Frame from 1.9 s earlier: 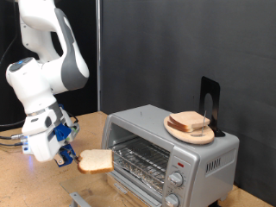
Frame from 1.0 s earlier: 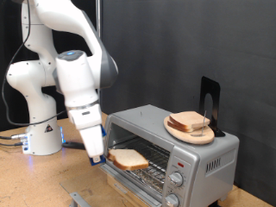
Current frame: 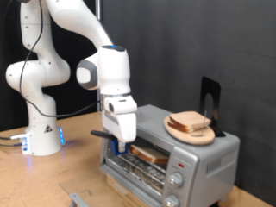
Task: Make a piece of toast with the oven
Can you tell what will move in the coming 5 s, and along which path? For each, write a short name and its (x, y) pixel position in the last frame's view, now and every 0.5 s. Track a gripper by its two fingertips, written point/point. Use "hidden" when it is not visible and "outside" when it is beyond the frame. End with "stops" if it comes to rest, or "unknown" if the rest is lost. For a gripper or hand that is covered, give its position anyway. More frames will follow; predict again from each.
single slice of white bread: (149, 154) (145, 155) (144, 155) (147, 153) (146, 154) (139, 154) stops
metal spatula with black handle and blue block: (123, 146) (114, 148) (111, 148) (115, 145) (113, 146) (93, 149) (79, 146) (74, 142) (67, 130) (68, 120) (90, 108)
gripper: (120, 149)/(116, 145) (110, 152)/(106, 148) (107, 153)/(103, 149) (112, 148)/(108, 145) (111, 149)/(107, 146) (93, 153)/(89, 149) (77, 151)/(75, 146) (72, 146)/(71, 141) (64, 135)/(65, 131) (64, 125)/(65, 121) (87, 114)/(88, 110)

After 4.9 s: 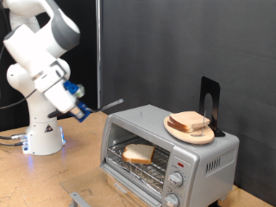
metal spatula with black handle and blue block: (85, 110) (113, 101) (135, 95) (146, 102) (153, 106) stops
gripper: (81, 117)/(81, 113) (109, 106)/(108, 103) (133, 100)/(131, 97) (149, 102)/(146, 100) (152, 109)/(149, 106) (154, 111)/(148, 105) (149, 101)/(144, 97) (139, 92)/(135, 88) (127, 92)/(130, 81) (100, 89)/(105, 79) (85, 88)/(91, 75)

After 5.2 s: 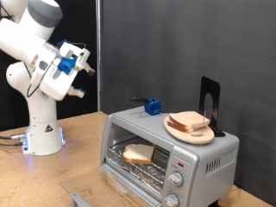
glass oven door with grey handle: (107, 195) (107, 195) (107, 195) (107, 195) (107, 195) (107, 195) (107, 194) (107, 193) (112, 182) (122, 165) (133, 158)
gripper: (84, 94)/(93, 76) (71, 113)/(84, 91) (66, 118)/(77, 95) (62, 124)/(74, 101) (57, 153)/(71, 129) (49, 178)/(65, 155) (59, 195)/(74, 173) (77, 186)/(88, 162) (81, 162)/(87, 137) (94, 141)/(99, 116) (104, 135)/(110, 111)

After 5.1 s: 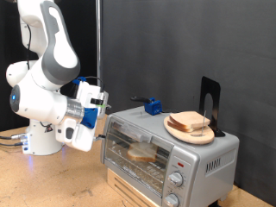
gripper: (104, 136)/(109, 111) (93, 136)/(99, 112) (95, 138)/(102, 112) (104, 152)/(113, 124) (103, 151)/(111, 124) (114, 178)/(125, 149) (126, 182)/(135, 151) outside/(145, 176) outside/(155, 205) outside outside/(169, 201)

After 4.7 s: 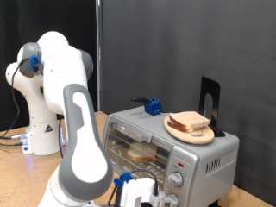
gripper: outside/(167, 204) outside/(168, 198) outside/(174, 195) outside/(176, 197) outside/(176, 197) outside/(176, 197) (175, 205)/(175, 203) (175, 205)/(175, 202) (176, 205)/(176, 202) (176, 205)/(176, 201) (177, 203)/(176, 199)

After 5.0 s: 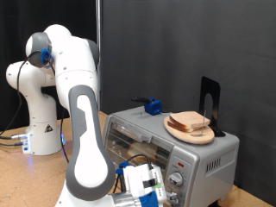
gripper: (177, 203)/(176, 199) (177, 205)/(176, 203) outside/(172, 205) outside/(166, 194) outside/(167, 187) outside/(171, 189) outside/(172, 189) outside/(174, 190) (174, 205)/(175, 195) (175, 204)/(174, 195) (174, 203)/(173, 194)

